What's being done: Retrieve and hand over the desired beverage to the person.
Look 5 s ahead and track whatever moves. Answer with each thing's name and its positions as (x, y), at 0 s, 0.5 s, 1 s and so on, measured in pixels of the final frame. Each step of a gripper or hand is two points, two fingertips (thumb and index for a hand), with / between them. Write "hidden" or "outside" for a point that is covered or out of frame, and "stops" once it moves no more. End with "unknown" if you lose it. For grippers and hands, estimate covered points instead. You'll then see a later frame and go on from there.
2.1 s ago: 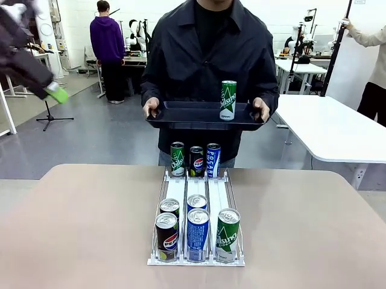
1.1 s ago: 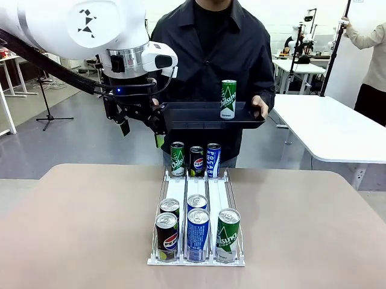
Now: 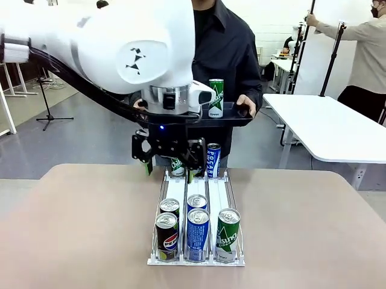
blue Pocari Sweat can: (197, 235) (197, 235) (197, 235) (197, 235) (197, 235) (197, 235) (197, 235) (197, 235) (197, 235) (196, 220) (194, 186)
blue Pocari Sweat can: (197, 220) (197, 220) (197, 220) (197, 220) (197, 220) (197, 220) (197, 220) (197, 220) (197, 220) (197, 230) (197, 234)
robot's left gripper: (189, 181)/(152, 174) (205, 190)/(168, 186) (214, 202)/(177, 199) (214, 215)/(177, 212) (213, 220)/(177, 217) (213, 219)/(178, 216) (206, 222)/(188, 221) (202, 223)/(196, 223) (203, 224)/(195, 223) (210, 209)/(187, 207) (209, 158)/(182, 155)

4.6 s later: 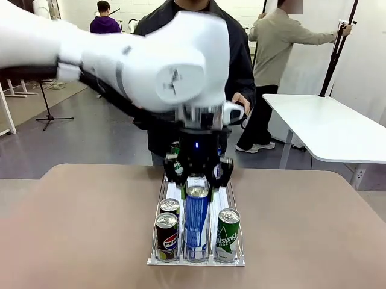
blue Pocari Sweat can: (196, 217) (193, 179) (190, 149) (190, 141) (191, 143) (191, 143) (188, 135) (180, 120) (168, 114) (160, 111) (161, 114)
black serving tray: (190, 114) (191, 115) (192, 115) (195, 119) (198, 128) (201, 135) (202, 139) (199, 138) (198, 136) (196, 134) (195, 133)
green Chilsung Cider can: hidden hidden (214, 98) (217, 101) (221, 108) (225, 115) (227, 119) (224, 118) (223, 116) stops
hand on the left: (140, 108)/(135, 118) (140, 109)/(134, 120) (140, 110)/(134, 120) (139, 113)/(134, 124) (138, 121)/(133, 133) (139, 128)/(134, 141) (138, 132)/(133, 145) (135, 130)/(130, 144) (134, 127)/(129, 140) (133, 125)/(128, 137) (132, 124)/(127, 136)
hand on the right: (233, 101)/(247, 114) (235, 101)/(249, 114) (236, 101)/(250, 114) (241, 105)/(255, 118) (248, 113)/(264, 127) (253, 122)/(270, 137) (255, 126)/(272, 142) (253, 126)/(269, 141) (251, 124)/(268, 140) stops
robot's left gripper: (210, 199)/(186, 197) (209, 152)/(181, 149) (206, 127)/(178, 124) (206, 123)/(178, 120) (206, 124)/(178, 121) (206, 124)/(179, 121) (206, 124)/(179, 120) (189, 97)/(167, 96) (176, 93)/(156, 93) (170, 96)/(151, 96) (171, 100)/(151, 99)

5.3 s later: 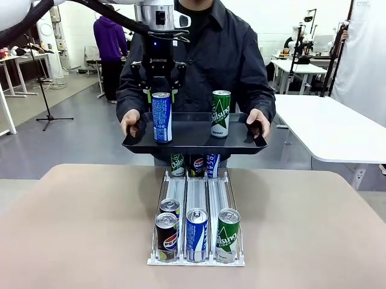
blue Pocari Sweat can: (162, 117) (163, 119) (162, 125) (162, 125) (165, 119) (173, 107) (177, 104) (175, 104) (175, 102) (182, 99) (225, 100)
black serving tray: (194, 133) (194, 133) (193, 137) (192, 137) (195, 132) (200, 119) (204, 119) (202, 119) (200, 116) (204, 113) (235, 111)
green Chilsung Cider can: (220, 114) (220, 114) (218, 118) (218, 118) (220, 114) (223, 102) (228, 101) (226, 102) (222, 100) (225, 97) (247, 92)
hand on the left: (131, 123)/(126, 136) (131, 123)/(125, 137) (131, 128)/(125, 141) (131, 128)/(125, 141) (133, 123)/(128, 135) (142, 110)/(137, 122) (147, 109)/(142, 121) (146, 108)/(141, 120) (147, 106)/(143, 117) (151, 105)/(149, 118) (197, 110)/(201, 123)
hand on the right: (249, 122)/(265, 138) (248, 122)/(264, 138) (247, 125)/(263, 141) (247, 125)/(263, 141) (249, 121)/(265, 136) (249, 108)/(263, 123) (254, 107)/(268, 124) (251, 108)/(265, 125) (247, 106)/(260, 123) (246, 101)/(259, 115) (257, 93)/(267, 104)
robot's left gripper: (172, 103)/(153, 103) (177, 100)/(149, 101) (179, 99)/(148, 99) (177, 95)/(145, 95) (129, 76)/(93, 73) (75, 99)/(42, 97) (76, 99)/(44, 97) (76, 97)/(44, 96) (51, 65)/(28, 78) (36, 51)/(15, 68) (40, 54)/(19, 71)

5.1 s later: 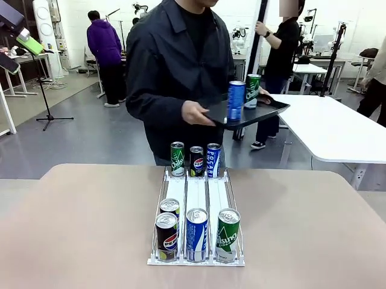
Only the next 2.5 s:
blue Pocari Sweat can: (236, 101) (290, 97) (330, 103) (345, 124) (355, 135) (357, 135)
black serving tray: (242, 111) (279, 108) (315, 113) (333, 131) (345, 139) (346, 140)
green Chilsung Cider can: (252, 92) (286, 90) (313, 94) (322, 113) (330, 122) (332, 122)
hand on the left: (208, 111)/(214, 125) (278, 117)/(273, 122) (326, 122)/(321, 127) (348, 143)/(341, 148) (361, 152)/(354, 157) (363, 152)/(356, 159)
hand on the right: (259, 91)/(268, 101) (274, 89)/(280, 93) (305, 93)/(304, 98) (313, 111)/(314, 116) outside outside

